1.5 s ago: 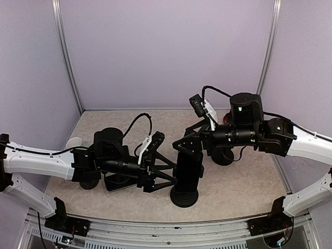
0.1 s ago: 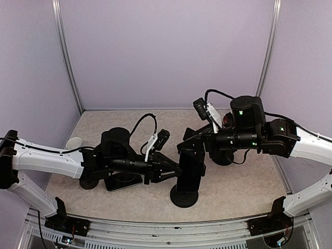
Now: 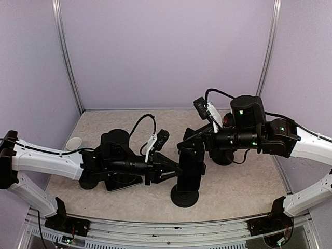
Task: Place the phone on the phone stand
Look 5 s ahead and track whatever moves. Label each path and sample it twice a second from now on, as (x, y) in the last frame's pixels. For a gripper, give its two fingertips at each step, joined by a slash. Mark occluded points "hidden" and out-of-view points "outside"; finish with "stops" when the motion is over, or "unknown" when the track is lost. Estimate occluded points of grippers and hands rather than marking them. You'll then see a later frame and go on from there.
black smartphone: (190, 169) (189, 166) (187, 163) (186, 163) (185, 162) (180, 161) (172, 156) (166, 139) (165, 118) (172, 103) (185, 95)
black round-base clamp phone stand: (186, 186) (184, 183) (181, 181) (180, 180) (179, 179) (175, 178) (169, 172) (166, 155) (166, 134) (174, 118) (185, 111)
robot's left gripper: (179, 167)/(181, 171) (176, 163)/(180, 166) (176, 162)/(181, 165) (175, 161)/(180, 164) (170, 155)/(181, 160) (151, 152)/(170, 161) (139, 151)/(159, 161) (134, 150)/(155, 158) (134, 151)/(154, 159) stops
robot's right gripper: (178, 147)/(194, 135) (173, 142)/(193, 133) (167, 147)/(189, 136) (170, 149)/(188, 139) (169, 150)/(186, 140) (163, 149)/(180, 138) (154, 145)/(170, 132) (149, 126)/(166, 114) (150, 104)/(166, 94) (159, 88)/(175, 82) (173, 81)/(188, 77)

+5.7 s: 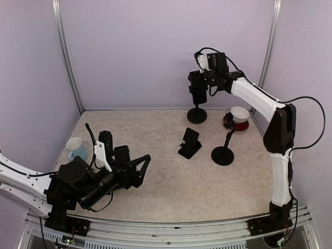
black smartphone: (199, 90) (207, 92) (212, 93) stops
black round-base clamp phone stand: (198, 107) (204, 109) (208, 110) stops
robot's left gripper: (129, 150)/(149, 157) (128, 150)/(149, 157) (129, 151)/(150, 158) (132, 152)/(154, 159) (132, 151)/(154, 158) (129, 148)/(150, 154) (129, 156)/(149, 164) (122, 173)/(142, 181) (113, 174)/(136, 180) (96, 153)/(116, 151) (103, 147)/(124, 145)
robot's right gripper: (190, 77)/(203, 74) (199, 79)/(211, 77) (207, 82)/(218, 80) (208, 81)/(219, 80) (207, 81)/(220, 80) (207, 72)/(223, 71) (220, 73)/(237, 73) (229, 108)/(246, 107) (234, 129)/(250, 127) (227, 141)/(243, 139) (212, 154)/(227, 147)

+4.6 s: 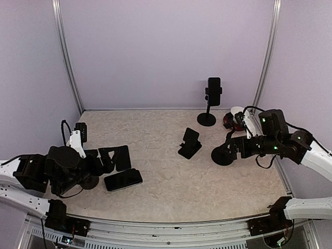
robot's left gripper: (98, 152)/(118, 150) (107, 148)/(127, 146) (123, 167)/(143, 171) (132, 162)/(154, 169) (128, 140)/(149, 148) (130, 143)/(151, 152) (130, 143)/(150, 153) (129, 145)/(150, 155) stops
robot's right gripper: (220, 148)/(235, 145) (211, 153)/(227, 144) (227, 146)/(248, 144) (229, 128)/(250, 127) (227, 118)/(244, 121) (229, 115)/(242, 121) (226, 118)/(236, 122) (226, 117)/(232, 119) (224, 118)/(230, 118) (220, 117)/(226, 117) (221, 120)/(227, 119)

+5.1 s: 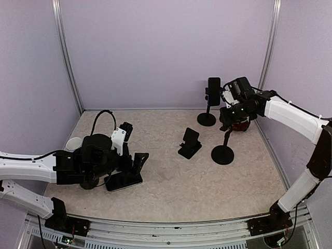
black round-base clamp phone stand: (224, 143) (214, 135) (195, 131) (176, 141) (166, 157) (161, 167) (159, 170) stops
robot's left gripper: (127, 145)/(148, 155) (127, 146)/(147, 155) (120, 145)/(141, 151) (113, 146)/(133, 151) (114, 150)/(134, 154) (113, 152)/(133, 156) (112, 152)/(133, 157) (119, 140)/(140, 144) (129, 133)/(149, 136) (131, 135)/(151, 139) (132, 136)/(151, 139)
robot's right gripper: (220, 120)/(226, 118) (215, 117)/(219, 115) (201, 103)/(205, 101) (174, 116)/(176, 113) (163, 138)/(165, 134) (156, 153)/(157, 148) (149, 156)/(152, 140) (169, 164)/(176, 138) (162, 168)/(170, 144) (158, 164)/(166, 145) (157, 165)/(162, 151)

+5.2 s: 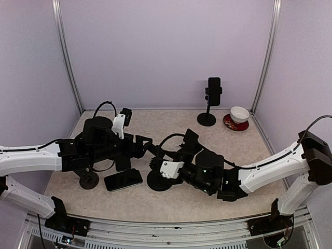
robot's left gripper: (133, 137)/(151, 141) (135, 138)/(151, 141) (135, 140)/(150, 143) (138, 143)/(150, 145) (140, 146)/(151, 147) (141, 147)/(151, 148) (139, 148)/(152, 149) (131, 143)/(147, 146) (134, 145)/(145, 152) (142, 147)/(146, 154) (146, 152)/(148, 156)
robot's right gripper: (157, 162)/(161, 152) (159, 160)/(162, 153) (160, 160)/(162, 152) (162, 159)/(164, 152) (164, 159)/(164, 151) (165, 158)/(164, 151) (165, 162)/(167, 143) (160, 167)/(168, 143) (169, 147)/(176, 136) (163, 154)/(165, 149) (161, 156)/(164, 151)

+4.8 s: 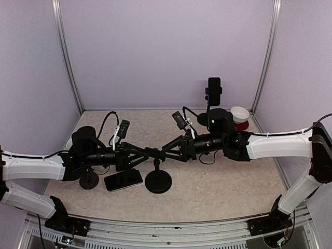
black round-base clamp phone stand: (158, 172) (158, 172) (158, 172) (158, 173) (159, 172) (165, 170) (167, 171) (167, 171) (168, 171) stops
robot's left gripper: (146, 152)/(148, 156) (145, 150)/(147, 155) (147, 153)/(148, 158) (146, 151)/(147, 155) (145, 150)/(146, 155) (146, 150)/(146, 154) (155, 149)/(155, 152) (158, 151)/(158, 153) (162, 151)/(161, 153) (163, 152)/(163, 154) (159, 152)/(158, 159)
robot's right gripper: (161, 154)/(163, 150) (163, 159)/(167, 156) (163, 159)/(165, 156) (161, 161)/(163, 160) (161, 158)/(163, 156) (172, 156)/(172, 155) (172, 157)/(173, 155) (174, 158)/(174, 156) (178, 157)/(178, 155) (179, 157)/(180, 155) (176, 159)/(177, 153)

